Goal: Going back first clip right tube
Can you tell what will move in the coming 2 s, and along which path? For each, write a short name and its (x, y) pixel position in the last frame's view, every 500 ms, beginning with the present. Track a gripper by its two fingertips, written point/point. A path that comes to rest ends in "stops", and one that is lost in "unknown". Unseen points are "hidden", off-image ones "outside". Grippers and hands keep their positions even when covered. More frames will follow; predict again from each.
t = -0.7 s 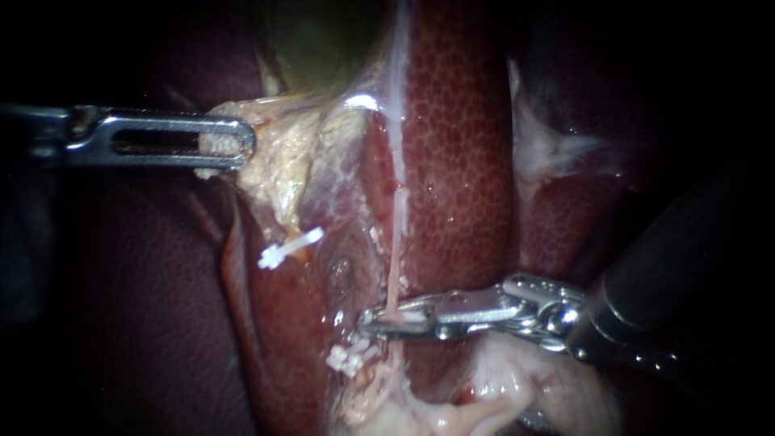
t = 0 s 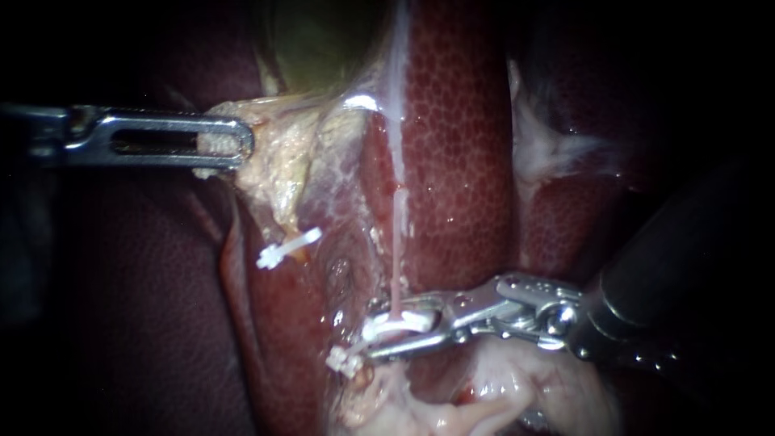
gallbladder with clipped duct: (303, 103) (303, 103) (306, 105) (323, 112) (334, 114)
left gripper: (253, 138)/(246, 150) (252, 138)/(245, 150) (262, 144)/(255, 156) (306, 170)/(298, 181) (341, 183)/(334, 194)
right gripper: (371, 306)/(366, 355) (406, 279)/(411, 340) (458, 231)/(461, 301) (469, 222)/(474, 296) (466, 224)/(471, 298)

